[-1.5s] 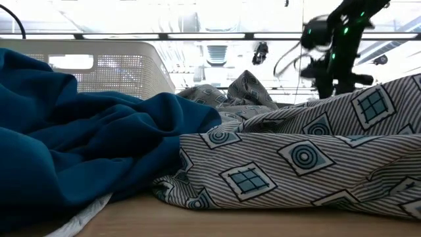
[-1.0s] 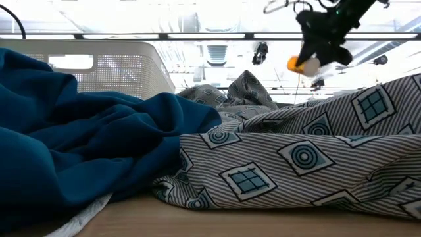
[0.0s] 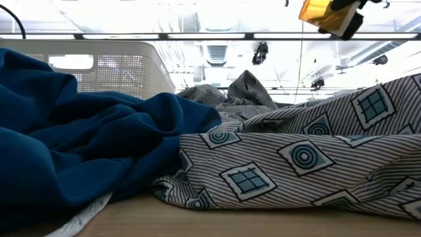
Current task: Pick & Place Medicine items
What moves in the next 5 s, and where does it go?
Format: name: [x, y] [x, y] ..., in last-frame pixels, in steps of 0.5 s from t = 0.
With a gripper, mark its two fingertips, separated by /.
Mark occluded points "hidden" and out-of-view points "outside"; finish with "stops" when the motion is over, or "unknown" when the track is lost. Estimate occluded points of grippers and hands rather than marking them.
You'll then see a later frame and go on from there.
orange pill bottle with white cap: [328, 14] [375, 10] [420, 5] hidden hidden hidden hidden hidden hidden hidden hidden
robot's right gripper: [331, 12]/[321, 32] outside/[385, 28] outside outside outside outside outside outside outside outside outside

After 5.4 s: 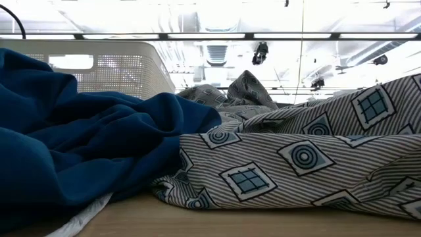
robot's right gripper: outside outside outside outside [258, 25]/[255, 35] [256, 51]/[263, 55] [254, 68]/[261, 67] [255, 70]/[261, 69] [304, 59]/[312, 65] [352, 56]/[354, 64] [407, 63]/[395, 72]

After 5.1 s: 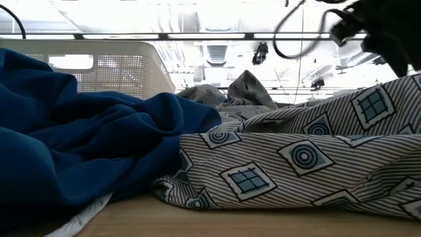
robot's right gripper: outside/[406, 76] outside outside outside outside outside outside outside outside outside outside

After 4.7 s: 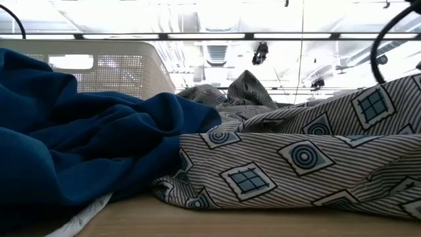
robot's right gripper: outside outside outside outside outside outside outside outside outside outside outside/[417, 79]

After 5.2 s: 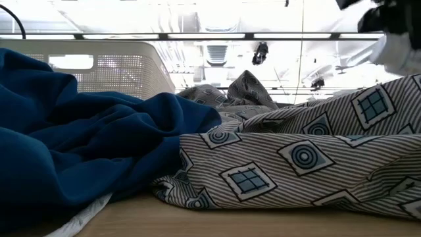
robot's right gripper: outside/[406, 58] outside outside outside outside outside outside outside outside [315, 26]/[305, 31] [258, 41]/[262, 45]

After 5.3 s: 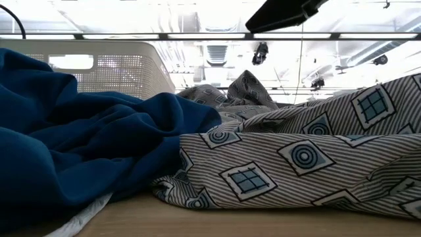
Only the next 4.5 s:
striped patterned hospital gown: [299, 150] [299, 150] [299, 150] [299, 150] [299, 151] [300, 150] [301, 149] [300, 146] [293, 128] [276, 93]
robot's right gripper: [248, 29]/[251, 33] [252, 45]/[254, 44] [253, 55]/[256, 52] [262, 89]/[265, 86] [248, 131]/[255, 118] [235, 156]/[243, 141] [235, 148]/[236, 146] [235, 141]/[235, 141] [243, 80]/[243, 80] [265, 15]/[265, 15]

